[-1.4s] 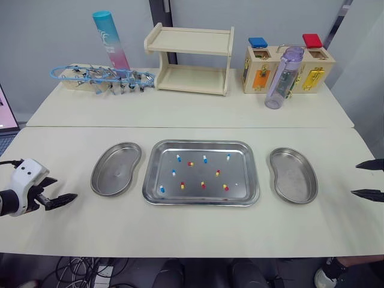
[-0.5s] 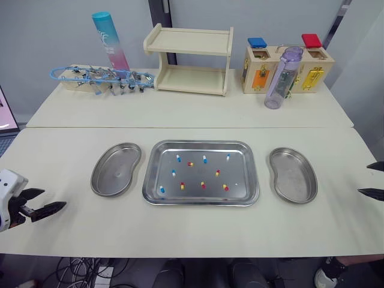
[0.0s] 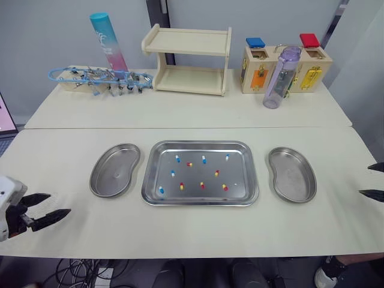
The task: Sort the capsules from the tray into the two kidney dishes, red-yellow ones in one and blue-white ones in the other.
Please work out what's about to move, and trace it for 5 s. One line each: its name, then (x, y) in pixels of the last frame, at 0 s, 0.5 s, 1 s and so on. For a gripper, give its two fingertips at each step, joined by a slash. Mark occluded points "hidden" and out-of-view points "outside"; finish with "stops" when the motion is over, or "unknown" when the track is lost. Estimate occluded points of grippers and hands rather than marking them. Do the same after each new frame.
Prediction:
left gripper: (52, 195)/(71, 209) (85, 194)/(102, 212) (118, 193)/(133, 214) (133, 192)/(148, 214) (132, 193)/(147, 214) (130, 195)/(144, 216) (131, 194)/(146, 214) (133, 190)/(149, 210) (138, 181)/(154, 201) (134, 178)/(150, 197) (123, 180)/(140, 198)
right gripper: (367, 167)/(358, 191) (310, 164)/(306, 189) (254, 161)/(254, 186) (205, 167)/(207, 185) (173, 175)/(174, 187) (159, 181)/(160, 192) (157, 183)/(157, 194) (157, 184)/(157, 194) (157, 185)/(159, 192) (161, 180)/(164, 189) (167, 171)/(169, 187)

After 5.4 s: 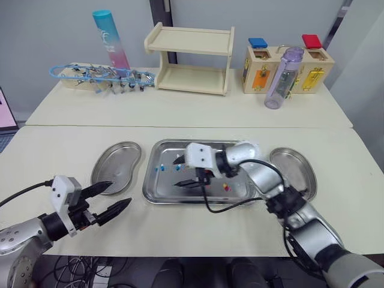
left gripper: (115, 182)/(132, 198) (77, 191)/(98, 204) (40, 200)/(64, 210) (58, 206)/(78, 221) (115, 197)/(132, 216) (132, 188)/(148, 206) (137, 183)/(154, 201) (137, 183)/(155, 200) (138, 182)/(156, 198) (138, 182)/(156, 197) (135, 181)/(153, 197)
right gripper: (173, 163)/(173, 185) (269, 180)/(261, 203) (365, 197)/(349, 221) (368, 195)/(353, 219) (312, 169)/(305, 199) (220, 160)/(214, 184) (186, 156)/(182, 169) (176, 160)/(173, 170) (166, 163)/(165, 171) (157, 165)/(157, 171) (156, 161)/(156, 168)

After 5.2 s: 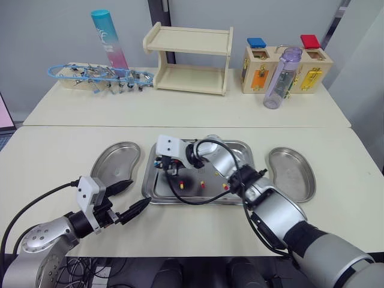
blue-white capsule: (156, 163) (236, 162) (313, 179) (311, 189) (316, 191) (313, 189) (315, 191) (315, 190) (314, 189) (313, 188) hidden
red-yellow capsule: (182, 185) (185, 184) (187, 184) (188, 184) (190, 184) (188, 184) stops
left gripper: (133, 181)/(152, 197) (169, 182)/(177, 213) (193, 176)/(199, 214) (202, 187)/(207, 226) (174, 181)/(187, 207) (92, 180)/(115, 196) (60, 193)/(86, 206) (102, 194)/(125, 209) (130, 190)/(152, 207) (146, 185)/(167, 202) (147, 186)/(168, 202)
right gripper: (155, 160)/(155, 166) (235, 158)/(235, 166) (313, 176)/(310, 182) (318, 177)/(310, 190) (335, 172)/(322, 196) (358, 194)/(345, 221) (365, 200)/(353, 226) (363, 197)/(352, 223) (319, 173)/(313, 201) (250, 146)/(249, 172) (198, 157)/(198, 165)

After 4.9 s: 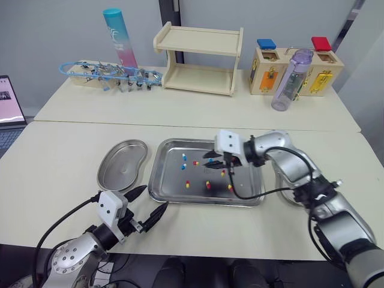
blue-white capsule: (184, 166) (181, 167) (179, 167) (178, 167) (218, 162) (276, 172) (303, 182) (303, 186) (303, 190) stops
left gripper: (147, 185)/(169, 202) (146, 186)/(168, 202) (148, 187)/(169, 203) (149, 186)/(171, 202) (163, 189)/(179, 213) (184, 189)/(195, 221) (165, 188)/(178, 217) (117, 188)/(137, 208) (69, 188)/(95, 198) (51, 191)/(79, 197) (92, 197)/(114, 211)
right gripper: (202, 157)/(202, 165) (181, 158)/(181, 167) (179, 163)/(179, 171) (178, 165)/(179, 170) (219, 160)/(219, 164) (277, 170)/(276, 174) (315, 183)/(310, 190) (332, 190)/(322, 203) (349, 197)/(334, 215) (365, 199)/(347, 219) (376, 199)/(359, 219)

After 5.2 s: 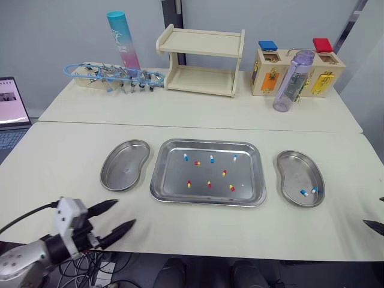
blue-white capsule: (314, 190) (310, 187) hidden (312, 189) (309, 187) (307, 185) (308, 186) hidden hidden (313, 189) (313, 189)
blue-white capsule: (304, 193) (299, 190) hidden (302, 191) (299, 190) (297, 189) (298, 189) hidden hidden (303, 192) (303, 192)
blue-white capsule: (186, 157) (182, 158) (185, 157) (184, 157) (181, 157) (179, 158) (182, 157) (247, 170) (274, 181) (289, 191) (295, 195)
left gripper: (119, 200)/(136, 219) (150, 188)/(168, 206) (148, 188)/(167, 206) (152, 186)/(172, 203) (152, 183)/(171, 201) (153, 182)/(172, 200) (158, 186)/(174, 209) (184, 193)/(192, 226) (166, 183)/(177, 211) (137, 168)/(153, 189) (77, 179)/(101, 190)
right gripper: (379, 199)/(362, 220) (346, 160)/(332, 185) (225, 168)/(217, 188) (196, 162)/(193, 169) (186, 158)/(183, 164) (179, 155)/(176, 161) (183, 155)/(181, 159) (248, 168)/(246, 171) (285, 171)/(281, 180) (312, 172)/(304, 187) (345, 184)/(333, 204)

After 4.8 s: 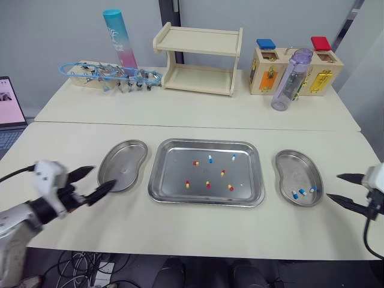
red-yellow capsule: (187, 184) (188, 184) (188, 184) (187, 184) (187, 184) (188, 184) (188, 183) (179, 177) (143, 154) hidden (109, 163)
left gripper: (95, 167)/(117, 179) (50, 198)/(77, 205) (72, 178)/(95, 195) (146, 171)/(158, 196) (183, 167)/(188, 185) (189, 172)/(192, 188) (191, 178)/(191, 190) (181, 174)/(182, 180) (137, 153)/(142, 157) (107, 157)/(120, 162) (66, 163)/(91, 170)
right gripper: (336, 176)/(326, 194) (359, 196)/(344, 220) (316, 174)/(307, 205) (272, 189)/(264, 222) (257, 193)/(243, 223) (251, 189)/(236, 217) (249, 187)/(234, 215) (245, 185)/(231, 213) (228, 175)/(219, 206) (223, 172)/(215, 203) (243, 175)/(234, 205)

